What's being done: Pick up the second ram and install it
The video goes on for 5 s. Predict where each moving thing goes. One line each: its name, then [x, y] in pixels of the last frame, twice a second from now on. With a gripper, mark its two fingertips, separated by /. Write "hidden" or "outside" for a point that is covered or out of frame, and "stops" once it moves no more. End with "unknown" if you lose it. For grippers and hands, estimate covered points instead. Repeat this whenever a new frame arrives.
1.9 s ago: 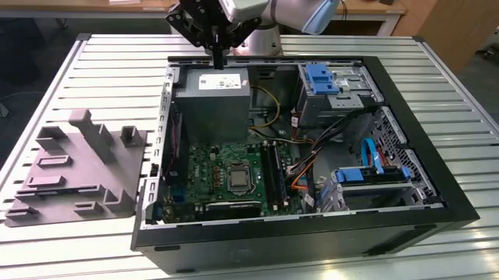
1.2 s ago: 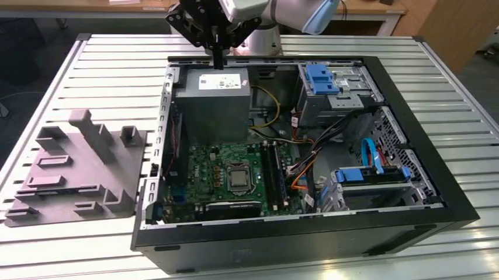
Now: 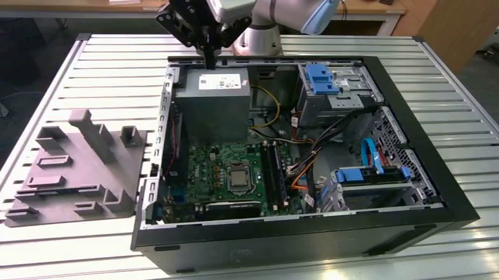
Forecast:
gripper: [213, 72]/[213, 72] [207, 72]/[207, 72] [200, 72]/[200, 72] [192, 72]/[192, 72] [183, 73]/[182, 73] [173, 73]/[173, 73] [163, 73]/[163, 73] [152, 74]/[152, 74] [140, 74]/[140, 74] [128, 75]/[128, 75] [117, 75]/[117, 75]

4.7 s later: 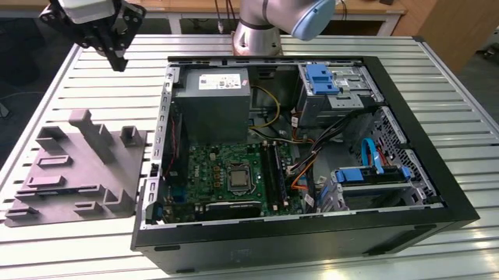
gripper: [123, 75]/[123, 75] [113, 75]/[113, 75] [103, 76]/[103, 76] [93, 76]/[93, 76] [84, 76]/[84, 76] [73, 77]/[73, 77] [64, 77]/[64, 77] [55, 77]/[55, 77] [47, 78]/[47, 78] [41, 78]/[41, 78] [38, 81]/[38, 81]

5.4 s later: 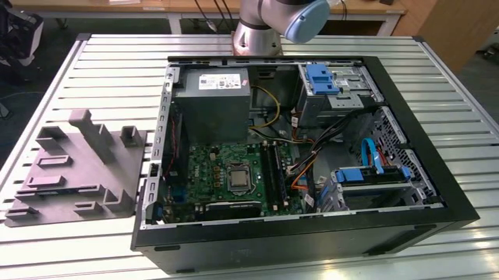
gripper: [37, 84]/[37, 84] [35, 89]/[35, 89] [35, 94]/[35, 94] [35, 98]/[35, 98] [34, 99]/[34, 99] [34, 100]/[34, 100] [33, 103]/[33, 103] [33, 107]/[33, 107] [32, 112]/[32, 112] [31, 117]/[31, 117] [29, 123]/[29, 123]

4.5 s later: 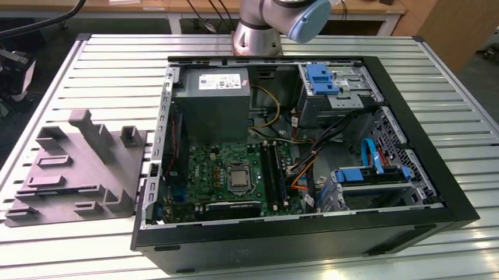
gripper: [31, 117]/[31, 117] [29, 123]/[29, 123] [28, 129]/[28, 129] [27, 134]/[27, 134] stops

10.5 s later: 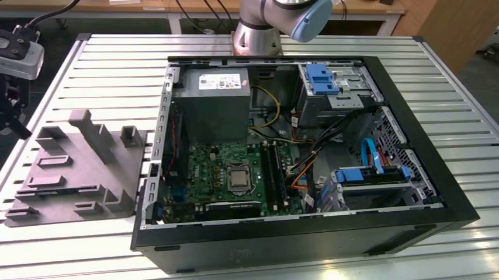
gripper: [29, 143]/[29, 143] [29, 144]/[29, 145] [30, 146]/[30, 146] [31, 147]/[31, 147] [31, 148]/[31, 148] [31, 148]/[31, 148] [32, 150]/[32, 150] [33, 153]/[33, 153] [34, 158]/[34, 158] [34, 164]/[34, 164] [36, 168]/[36, 168]

